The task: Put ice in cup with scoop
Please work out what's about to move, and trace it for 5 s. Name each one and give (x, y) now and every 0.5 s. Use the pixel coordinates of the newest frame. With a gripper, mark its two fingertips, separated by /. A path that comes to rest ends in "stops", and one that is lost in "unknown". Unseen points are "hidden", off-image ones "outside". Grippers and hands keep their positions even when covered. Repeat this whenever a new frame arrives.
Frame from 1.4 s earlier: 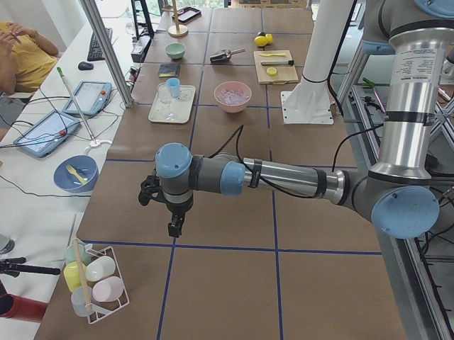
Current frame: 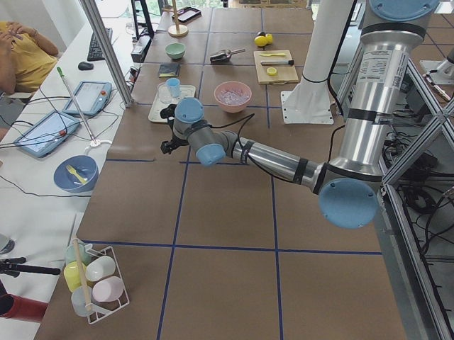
robot's left gripper: (169, 151)/(189, 143) (195, 125)/(214, 120) (219, 120)/(236, 118) (225, 117)/(241, 117) stops
robot's right gripper: (228, 7)/(226, 2) (228, 9)/(225, 3) (227, 12)/(224, 7) (228, 18)/(226, 12) (232, 30)/(230, 24) (239, 46)/(238, 39) (242, 54)/(240, 48) (243, 57)/(241, 51) (244, 56)/(243, 54) (244, 57)/(243, 55) (243, 52)/(241, 51)

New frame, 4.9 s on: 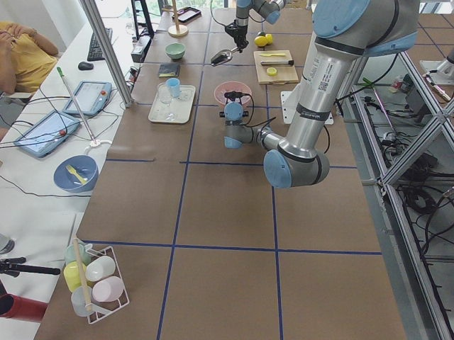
metal ice scoop: (225, 56) (231, 59) (236, 63) (242, 66) (243, 72) (243, 78) (241, 82) (240, 85) (239, 88) stops
robot's right gripper: (243, 53)/(241, 52) (243, 52)/(240, 51) (251, 50)/(249, 48) (260, 52)/(257, 50) (260, 57)/(256, 55) (259, 60)/(256, 58) (258, 64)/(255, 62) (256, 70)/(253, 68) (255, 73)/(252, 72) (253, 78)/(250, 76) (252, 80)/(249, 78)

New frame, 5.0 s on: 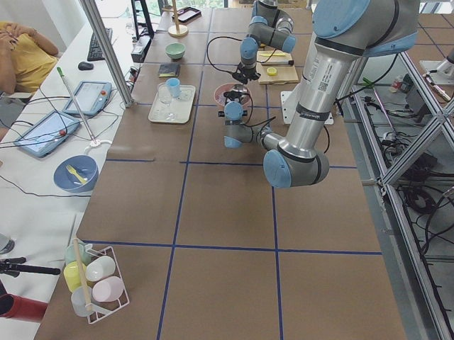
metal ice scoop: (238, 90) (239, 89) (238, 88) (237, 86) (236, 83) (230, 78) (213, 72) (196, 66) (182, 62) stops
robot's right gripper: (252, 80)/(249, 78) (252, 78)/(249, 77) (250, 81)/(248, 80) (250, 81)/(247, 79) (250, 79)/(247, 77) (247, 74)/(244, 72) (234, 63)/(232, 61) (217, 56)/(215, 54) (203, 54)/(201, 52) (202, 52)/(200, 50) (205, 50)/(203, 48)

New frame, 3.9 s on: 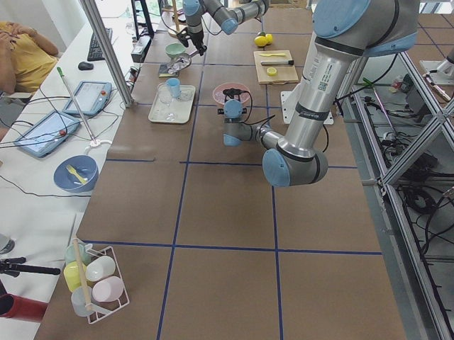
metal ice scoop: (182, 62) (183, 62) (185, 62) (186, 62) (187, 62) (187, 60) (186, 57) (184, 53) (187, 47) (196, 37) (205, 28)
robot's right gripper: (204, 55)/(202, 52) (202, 52)/(200, 50) (204, 50)/(202, 48) (207, 48)/(205, 47) (207, 47)/(205, 45) (208, 47)/(205, 45) (207, 46)/(205, 44) (206, 43)/(204, 41) (205, 37)/(203, 36) (213, 31)/(212, 29) (231, 28)/(231, 26)

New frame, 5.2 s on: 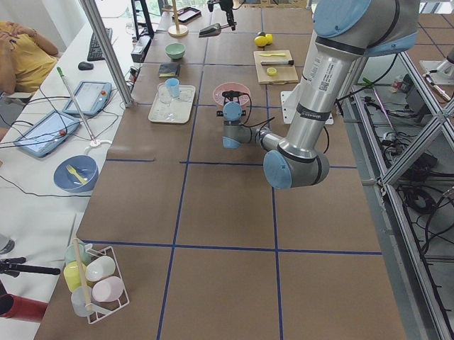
metal ice scoop: (214, 30) (220, 37) (225, 44) (229, 51) (232, 55) stops
robot's left gripper: (222, 113)/(238, 113) (223, 114)/(239, 114) (223, 114)/(239, 114) (223, 114)/(239, 114) (223, 114)/(239, 114) (223, 114)/(239, 114) (221, 114)/(237, 114) (214, 114)/(230, 114) (195, 130)/(212, 128) (176, 155)/(193, 145) (163, 189)/(178, 172)
robot's right gripper: (237, 30)/(237, 28) (245, 44)/(245, 42) (250, 54)/(251, 52) (252, 57)/(252, 55) (250, 59)/(251, 52) (241, 52)/(242, 45) (232, 33)/(231, 27) (237, 13)/(235, 7) (241, 6)/(240, 1) stops

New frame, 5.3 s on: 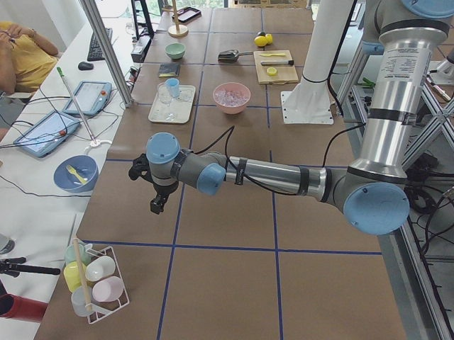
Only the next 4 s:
robot's left gripper: (160, 210)/(173, 189) (168, 238)/(180, 214) (181, 248)/(187, 221) (185, 249)/(189, 223) stops

